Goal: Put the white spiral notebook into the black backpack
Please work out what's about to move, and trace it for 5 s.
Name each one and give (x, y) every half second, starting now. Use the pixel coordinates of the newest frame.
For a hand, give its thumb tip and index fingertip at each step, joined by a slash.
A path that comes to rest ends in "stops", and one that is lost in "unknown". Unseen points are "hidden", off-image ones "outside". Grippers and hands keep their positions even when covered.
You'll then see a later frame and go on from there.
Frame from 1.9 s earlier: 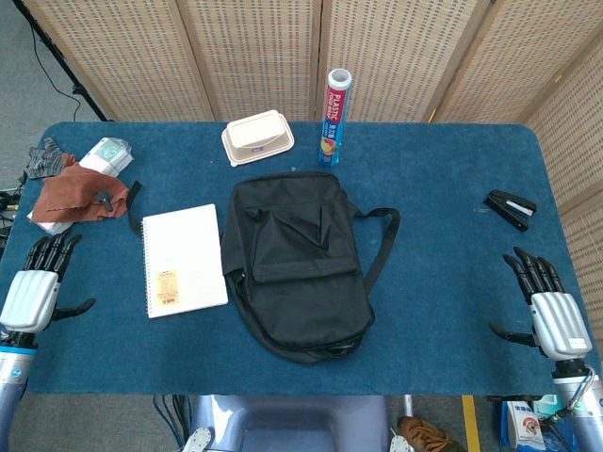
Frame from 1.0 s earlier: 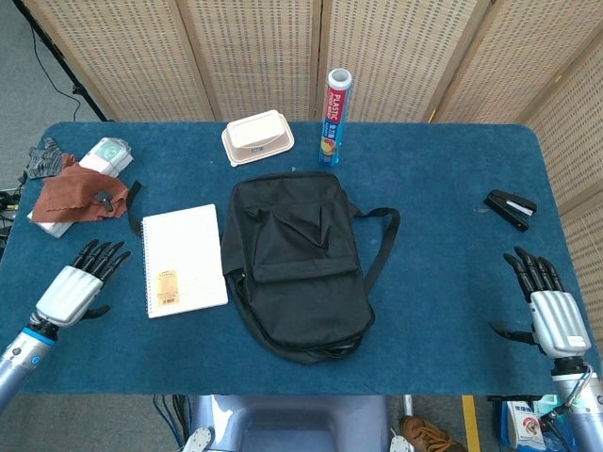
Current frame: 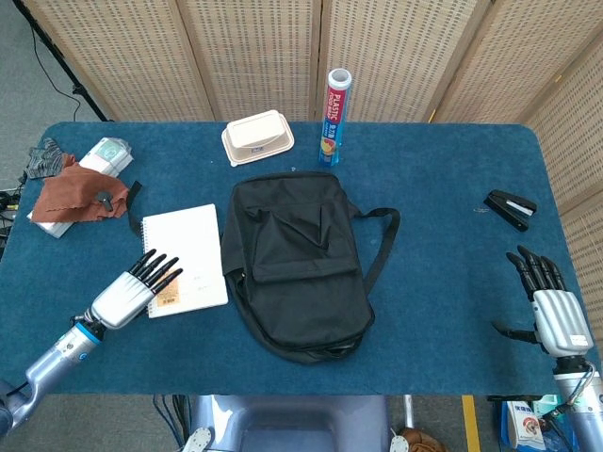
white spiral notebook: (185, 261) (186, 258) (187, 257) (186, 251) (186, 250) (181, 249) (167, 238) (149, 224) (131, 219) (125, 221) (125, 225)
left robot hand: (159, 302)/(182, 270) (169, 299)/(191, 271) (176, 297)/(198, 271) (171, 293)/(191, 268) (175, 287)/(195, 265) (176, 282)/(187, 271) (164, 261)/(174, 247) (144, 240)/(155, 225) (124, 233)/(136, 216) (116, 233)/(128, 217) (116, 237)/(127, 221)
right robot hand: (492, 322)/(506, 253) (492, 322)/(507, 253) (494, 323)/(508, 252) (490, 325)/(503, 255) (490, 325)/(504, 255) (490, 325)/(504, 255) (481, 335)/(483, 265) (452, 357)/(433, 289) (410, 359)/(378, 300) (372, 354)/(336, 299) (348, 348)/(320, 298)

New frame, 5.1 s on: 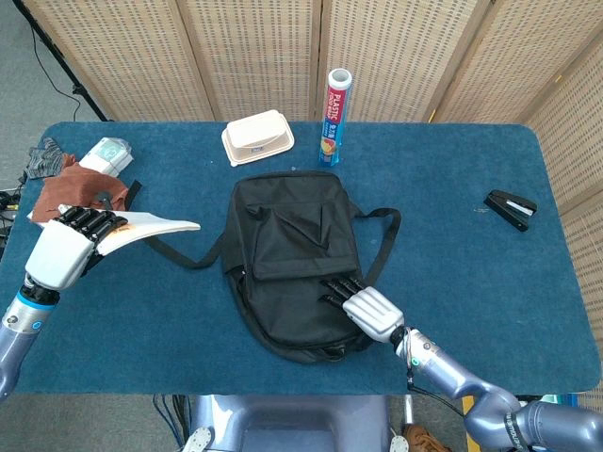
white spiral notebook: (124, 226) (124, 228) (124, 230) (142, 245) (171, 278) (207, 322) (255, 343) (287, 351) (301, 331) (302, 311) (306, 294)
left robot hand: (116, 237)/(127, 221) (117, 238)/(128, 222) (117, 240)/(128, 224) (128, 257)/(140, 242) (149, 289)/(163, 282) (174, 332)/(190, 331) (224, 350)/(240, 354) (260, 356)/(277, 363) (285, 336)/(300, 338) (289, 323)/(301, 323) (293, 305)/(305, 301)
right robot hand: (345, 347)/(319, 299) (339, 341)/(317, 295) (330, 327)/(320, 295) (326, 312)/(317, 283) (327, 265)/(317, 239) (339, 244)/(333, 224) (333, 251)/(326, 232) (331, 253)/(324, 232) (327, 257)/(320, 235) (326, 266)/(318, 245) (329, 280)/(321, 259)

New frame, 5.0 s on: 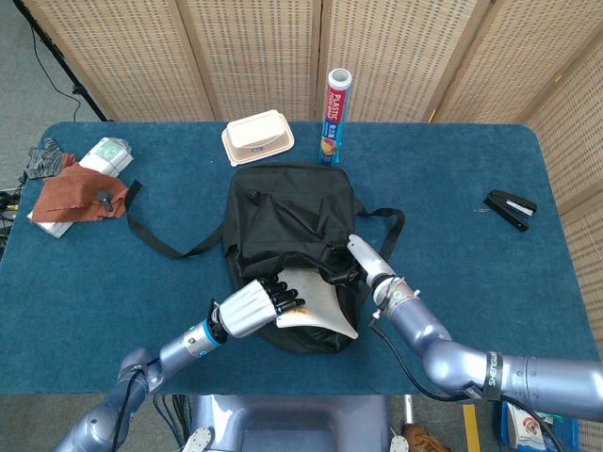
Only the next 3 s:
white spiral notebook: (306, 294) (305, 278) (302, 262) (299, 257) (297, 261) stops
left robot hand: (293, 305)/(305, 301) (295, 296)/(306, 289) (292, 286)/(300, 274) (283, 288)/(290, 266) (252, 315)/(282, 277) (210, 314)/(234, 264) (180, 299)/(195, 244)
right robot hand: (329, 280)/(321, 259) (327, 289)/(318, 268) (330, 293)/(323, 271) (338, 287)/(331, 265) (349, 273)/(345, 252) (355, 285)/(347, 258) (350, 305)/(335, 267)

